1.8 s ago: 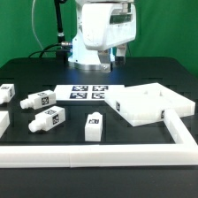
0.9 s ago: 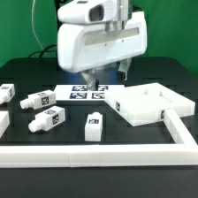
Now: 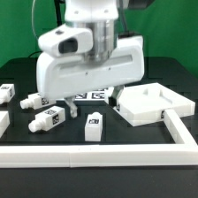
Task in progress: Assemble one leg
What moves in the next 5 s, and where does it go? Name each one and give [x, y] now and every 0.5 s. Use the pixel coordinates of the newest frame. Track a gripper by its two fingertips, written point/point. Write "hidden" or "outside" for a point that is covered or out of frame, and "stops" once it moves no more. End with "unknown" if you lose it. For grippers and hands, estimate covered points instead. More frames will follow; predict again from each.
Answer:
white table leg with tags: [94, 127] [94, 127] [93, 121] [92, 116] [84, 105] [74, 95] [75, 97] [78, 101] stops
gripper: [78, 117]/[108, 109] [74, 127]/[105, 119] [81, 135]/[111, 129] [89, 133]/[103, 130] [71, 98]/[84, 97] [67, 100]/[80, 98] [69, 102]/[80, 101] [69, 103]/[85, 101] [74, 92]/[101, 88] [104, 101]/[129, 96] [104, 108]/[123, 104]

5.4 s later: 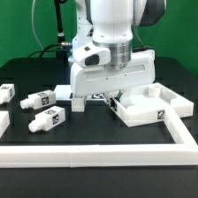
white square tabletop: [147, 104] [142, 82] [136, 95] [130, 107] [124, 120] [128, 124] [134, 129] [134, 130] stops
gripper: [112, 106]/[115, 106] [100, 77]/[102, 77] [88, 82]/[91, 81] [88, 88]/[91, 87] [83, 116]/[86, 116] [85, 122]/[87, 121] [92, 128]/[94, 128] [91, 129]/[94, 129] [68, 110]/[98, 109] [61, 96]/[91, 95] [66, 92]/[94, 91]

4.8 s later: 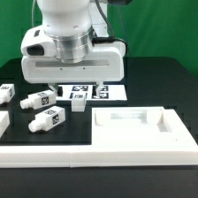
white table leg with tags: [79, 101] [79, 101] [79, 101] [79, 101] [79, 101] [84, 95] [101, 63] [114, 78] [133, 85] [152, 93] [167, 107]
gripper: [62, 96]/[92, 95] [69, 91]/[96, 91] [67, 99]/[94, 98] [66, 101]/[93, 100] [66, 103]/[91, 102] [74, 101]/[86, 100] [94, 67]/[108, 66] [106, 77]/[121, 76] [133, 74]/[149, 72] [147, 83]/[163, 81] [162, 97]/[178, 95]

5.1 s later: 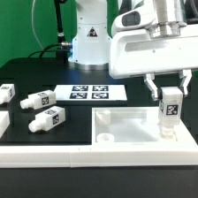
white table leg with tags: [170, 110] [168, 116] [169, 119] [168, 119] [168, 119] [168, 119] [168, 119] [168, 120] stops
gripper: [162, 99]/[178, 97] [159, 105]/[175, 104] [161, 109]/[177, 108] [152, 110]/[186, 107] [156, 115]/[194, 112] [150, 114]/[187, 111] [160, 112]/[177, 113] [162, 111]/[173, 116] [160, 111]/[168, 118] [156, 111]/[189, 116] [151, 114]/[189, 114]

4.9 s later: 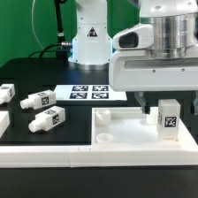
gripper: [151, 114]/[189, 114] [158, 113]/[181, 115] [167, 112]/[178, 117] [170, 113]/[175, 119] [155, 113]/[188, 120] [153, 118]/[192, 117] [163, 117]/[180, 118] [166, 115]/[176, 120] [167, 114]/[175, 122] [158, 112]/[191, 119] [153, 118]/[191, 118]

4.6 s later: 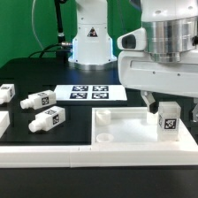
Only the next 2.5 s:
gripper: [157, 113]/[191, 119] [153, 118]/[191, 119] [163, 118]/[179, 120] [168, 117]/[175, 123] [173, 117]/[174, 124] [172, 112]/[175, 127]

